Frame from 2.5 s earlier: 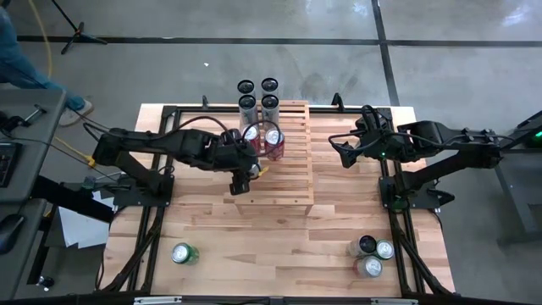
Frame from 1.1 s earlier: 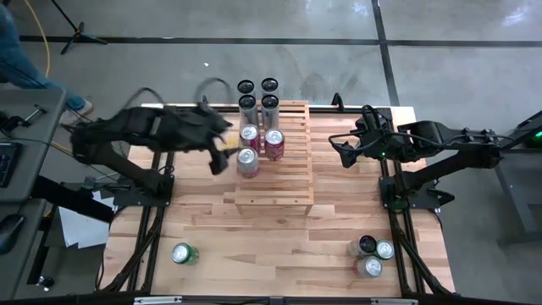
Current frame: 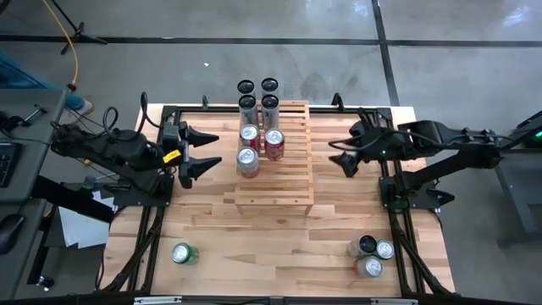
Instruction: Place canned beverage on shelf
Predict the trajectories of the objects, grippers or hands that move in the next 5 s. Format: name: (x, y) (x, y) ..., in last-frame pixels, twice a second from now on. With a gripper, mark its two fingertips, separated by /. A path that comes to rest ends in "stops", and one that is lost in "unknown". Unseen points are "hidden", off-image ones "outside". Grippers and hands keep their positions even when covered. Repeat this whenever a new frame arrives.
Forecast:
red soda can: (368, 267) (368, 267) (368, 267) hidden hidden hidden (355, 291) (308, 218) (281, 173) (278, 165) (277, 162)
robot's right gripper: (329, 158)/(342, 144) (337, 229)/(345, 213) (375, 270)/(395, 260) (363, 269)/(387, 264) (361, 268)/(384, 264) (362, 267)/(381, 264) (367, 298)/(377, 281) (306, 207)/(313, 189) (285, 177)/(291, 159) (281, 169)/(289, 151) (282, 168)/(290, 150)

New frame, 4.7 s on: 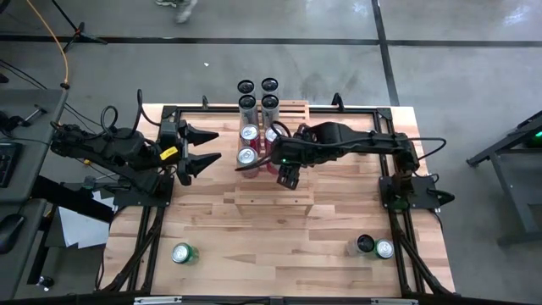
robot's right gripper: (282, 167)/(290, 150) (281, 169)/(290, 149) (277, 168)/(285, 150) (270, 164)/(279, 146) (266, 164)/(274, 146) (266, 162)/(274, 144) (266, 163)/(274, 145) (265, 165)/(274, 145) (271, 167)/(280, 143) (297, 175)/(304, 150) (336, 170)/(354, 154)

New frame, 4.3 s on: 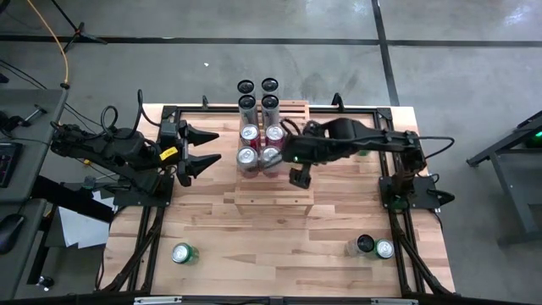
green soda can: (367, 142) hidden hidden hidden (367, 142) (367, 142) (367, 142) (362, 131) (325, 177) (290, 198) (275, 201)
robot's right gripper: (291, 170)/(299, 146) (323, 182)/(333, 159) (355, 147)/(378, 147) (360, 141)/(383, 144) (363, 130)/(384, 137) (361, 132)/(381, 140) (361, 136)/(377, 141) (353, 127)/(370, 124) (324, 172)/(332, 158) (281, 206)/(284, 184) (269, 209)/(272, 188)

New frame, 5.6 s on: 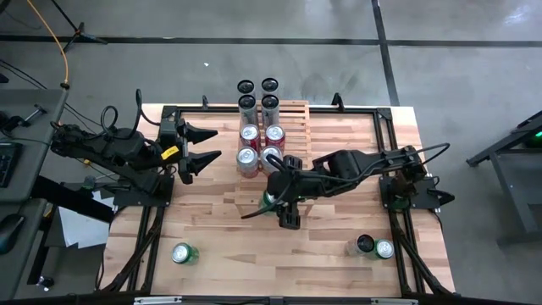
green soda can: (273, 201) (273, 201) (273, 201) (268, 200) (263, 200) (258, 199) (251, 195) (241, 190) stops
robot's left gripper: (218, 133)/(221, 151) (220, 137)/(221, 157) (234, 166)/(235, 189) (259, 188)/(260, 211) (269, 196)/(268, 220) (269, 199)/(268, 218) (254, 189)/(255, 208) (247, 185)/(251, 203) (251, 188)/(254, 205) stops
robot's right gripper: (270, 207)/(272, 187) (270, 208)/(272, 187) (270, 208)/(272, 187) (268, 208)/(270, 187) (259, 208)/(260, 187) (257, 208)/(258, 187) (264, 208)/(267, 180) (280, 202)/(284, 175) (291, 198)/(297, 172) (297, 203)/(304, 176) (328, 191)/(342, 172)

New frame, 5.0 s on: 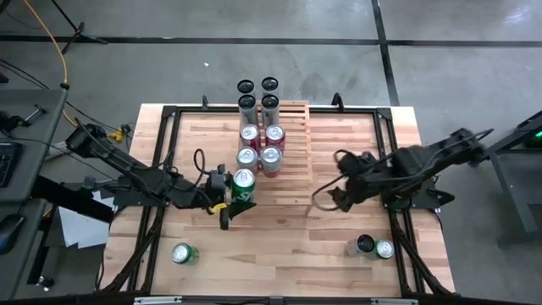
robot's left gripper: (254, 185)/(256, 202) (251, 182)/(253, 197) (252, 178)/(254, 194) (254, 185)/(255, 202) (255, 189)/(255, 208) (255, 188)/(255, 207) (255, 186)/(255, 207) (249, 180)/(249, 205) (230, 172)/(228, 194) (207, 140)/(206, 164) (209, 141)/(208, 165)
robot's right gripper: (328, 191)/(342, 172) (311, 193)/(320, 178) (289, 200)/(298, 182) (261, 195)/(269, 172) (249, 201)/(254, 174) (239, 204)/(243, 177) (239, 196)/(243, 179) (245, 194)/(248, 177) (251, 193)/(255, 176) (241, 187)/(248, 172) (241, 184)/(248, 169)

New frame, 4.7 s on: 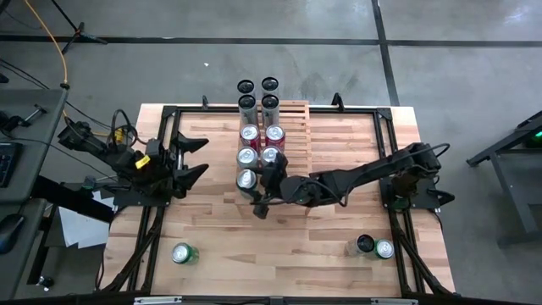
robot's right gripper: (241, 185)/(248, 170) (240, 184)/(248, 168) (239, 184)/(247, 168) (239, 183)/(247, 166) (239, 188)/(248, 163) (275, 212)/(278, 186) (335, 228)/(341, 205) (387, 260)/(397, 237) (384, 258)/(394, 237) (379, 256)/(388, 235) (378, 260)/(387, 240)

